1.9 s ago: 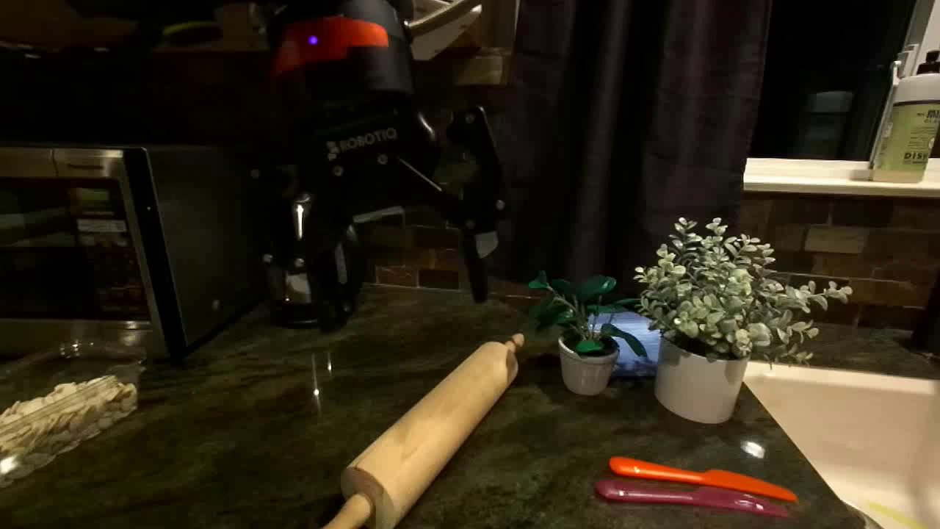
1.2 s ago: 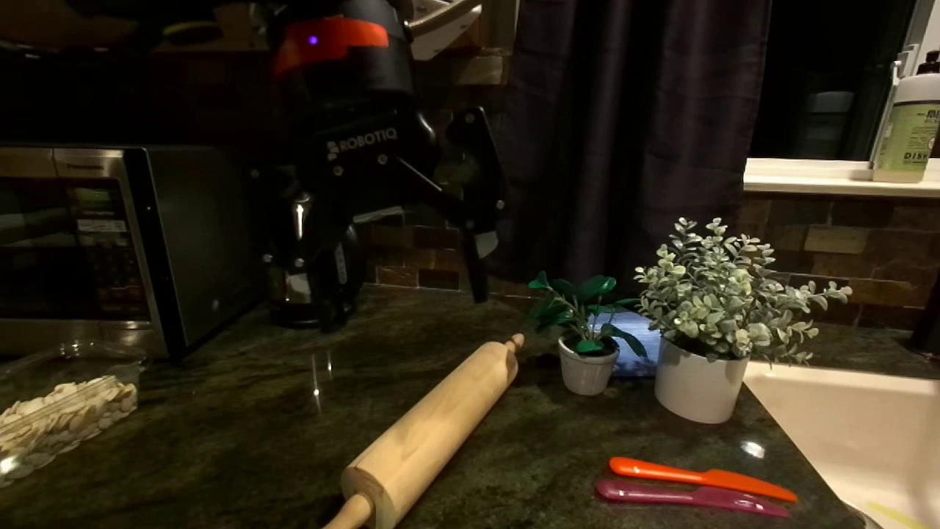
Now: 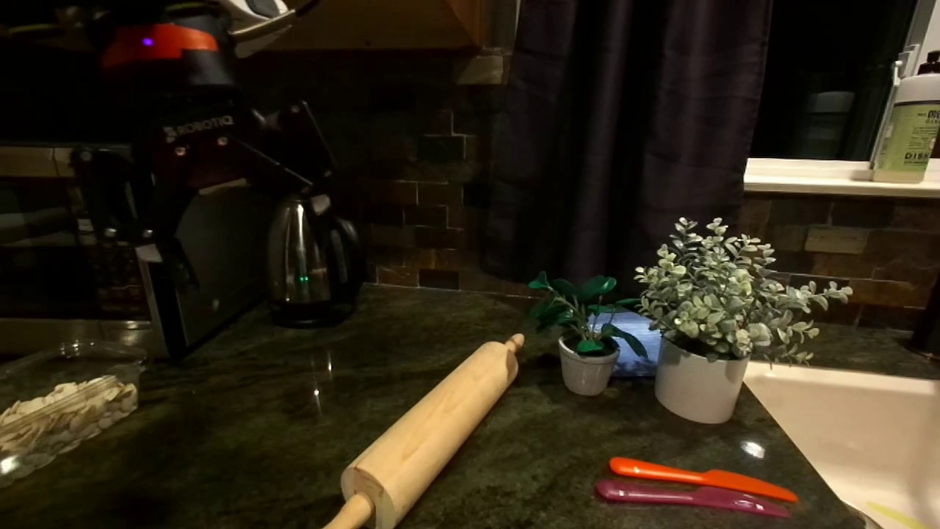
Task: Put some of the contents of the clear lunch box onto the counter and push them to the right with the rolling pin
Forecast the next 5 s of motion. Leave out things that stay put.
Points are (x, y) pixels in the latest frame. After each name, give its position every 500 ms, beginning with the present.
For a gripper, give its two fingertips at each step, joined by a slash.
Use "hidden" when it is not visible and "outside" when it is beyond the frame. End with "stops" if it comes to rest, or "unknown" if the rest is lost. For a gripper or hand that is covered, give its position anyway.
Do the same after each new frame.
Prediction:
gripper: (328, 248)/(206, 289) (172, 273)/(12, 291) (138, 283)/outside (40, 261)/outside outside outside (8, 283)/outside (29, 337)/outside (49, 383)/outside (68, 395)/outside (62, 406)/outside

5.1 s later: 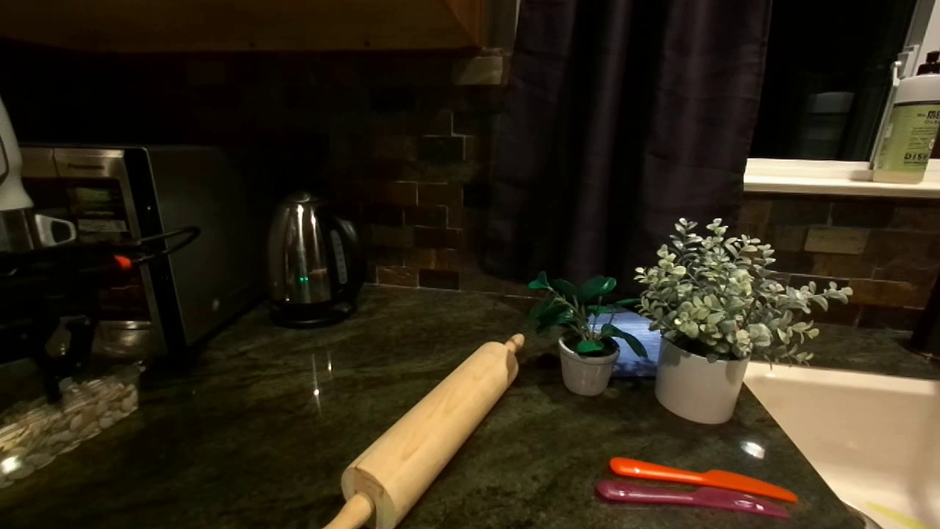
small clump of pale seeds: (25, 410) (25, 410) (24, 400) (36, 371) (111, 366) (184, 361) (226, 383) (246, 403) (259, 409) (271, 415) (279, 419)
gripper: (56, 410)/outside (36, 417)/(15, 424) (31, 400)/(11, 407) (44, 367)/(23, 374) (124, 340)/(106, 344) (198, 360)/(182, 362) (241, 383)/(228, 383) (259, 402)/(247, 402) (270, 413)/(258, 412) (290, 415)/(258, 411) (299, 398)/(236, 392)

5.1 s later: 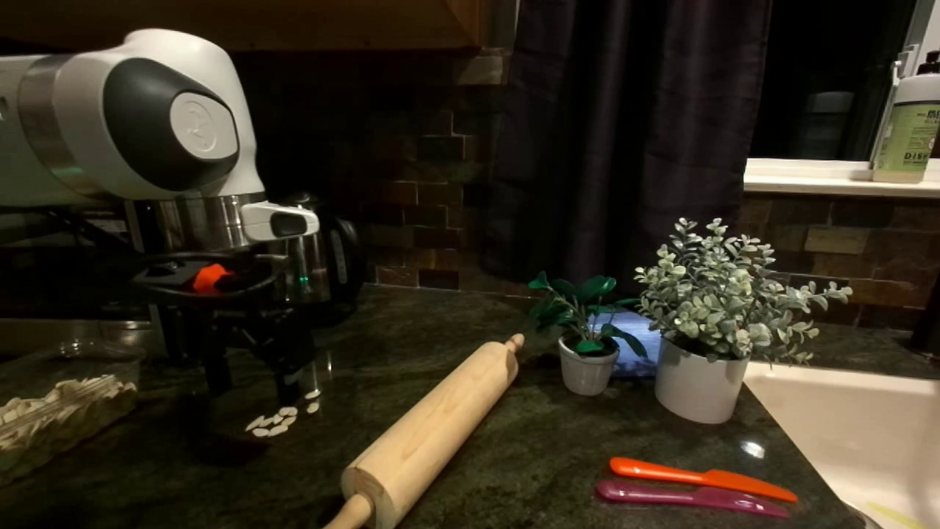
wooden rolling pin: (429, 435) (429, 435) (429, 435) (429, 435) (429, 435) (429, 435) (429, 435) (429, 435) (429, 435) (426, 435) (408, 432)
gripper: (291, 402)/(226, 395) (282, 409)/(216, 400) (306, 445)/(246, 423) (325, 491)/(273, 452) (323, 503)/(273, 458) (339, 501)/(282, 458) (378, 509)/(308, 473) (399, 512)/(319, 482) outside outside outside

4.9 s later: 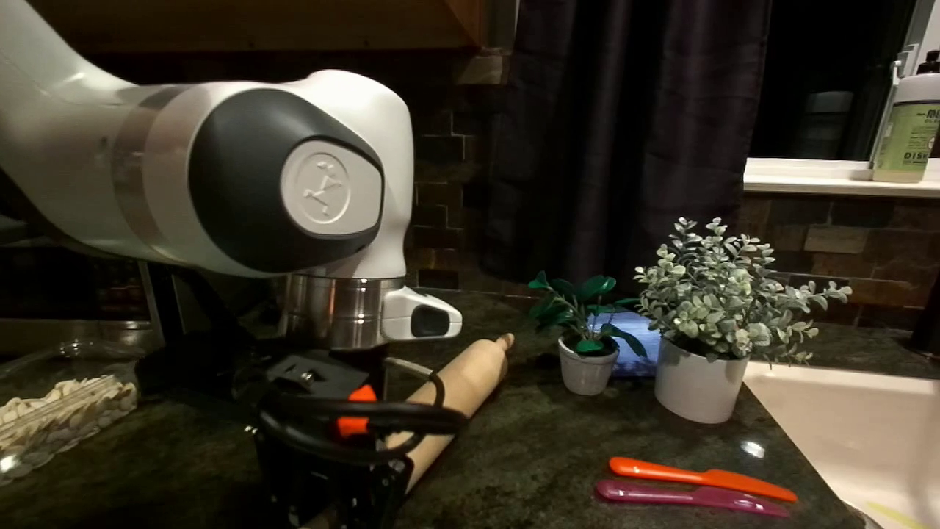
wooden rolling pin: (416, 433) (361, 422) (313, 412) (300, 412) (288, 413) (281, 409) stops
gripper: outside outside/(268, 528) (212, 514)/(204, 510) (180, 526)/(173, 522) (166, 527)/(160, 523) (133, 525)/(126, 522) outside/(114, 528) (147, 517)/(113, 510) (170, 483)/(105, 463) (181, 488)/(122, 464) (179, 497)/(126, 475)

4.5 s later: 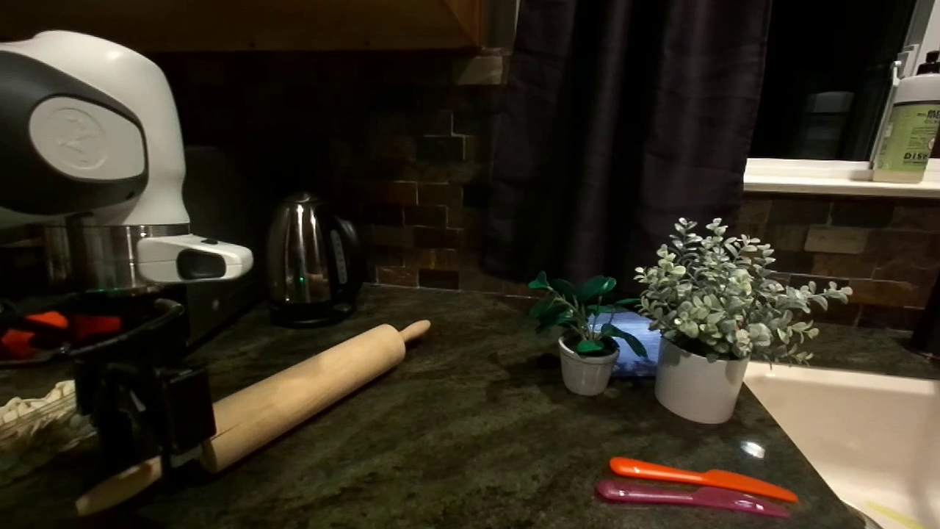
wooden rolling pin: (279, 407) (280, 408) (282, 410) (269, 408) (253, 406) (238, 404) (221, 401) (203, 397) (206, 398) (208, 399) (223, 400)
gripper: (181, 488)/(121, 464) (179, 497)/(125, 474) (176, 494)/(141, 479) (162, 488)/(146, 481) (150, 484)/(134, 477) (125, 483)/(108, 478) (114, 472)/(95, 469) (96, 467)/(76, 464) (88, 481)/(65, 478) (92, 486)/(70, 481) (130, 486)/(112, 478)

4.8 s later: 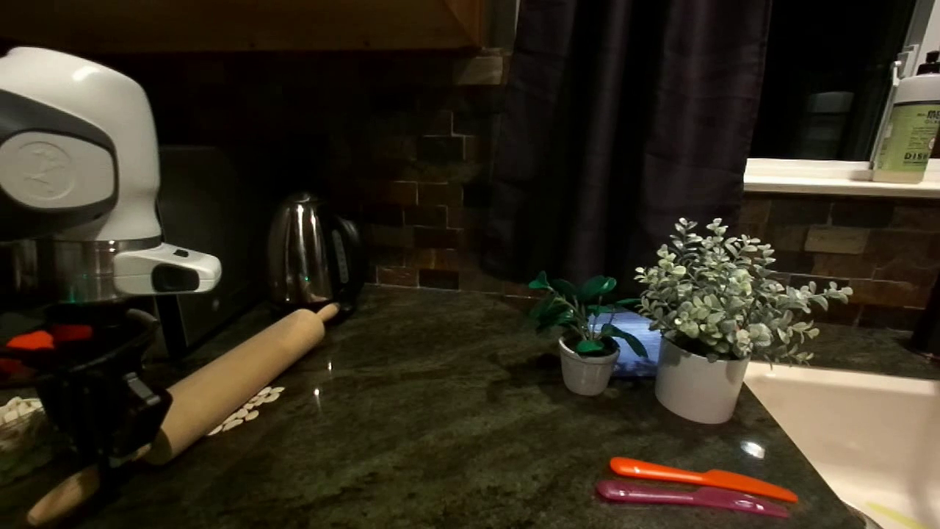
wooden rolling pin: (210, 400) (242, 401) (274, 403) (304, 404) (293, 403) (273, 402) (282, 407) (317, 416) (326, 419) (309, 413) (300, 410)
small clump of pale seeds: (244, 410) (272, 415) (300, 420) (326, 425) (326, 425) (326, 425) (333, 427) (347, 433) (355, 439) stops
gripper: (114, 486)/(95, 479) (148, 485)/(133, 476) (175, 484)/(163, 473) (195, 485)/(186, 472) (190, 483)/(178, 473) (165, 482)/(149, 475) (177, 492)/(164, 483) (204, 499)/(198, 485) (206, 499)/(201, 485) (201, 493)/(191, 482) (194, 491)/(183, 482)

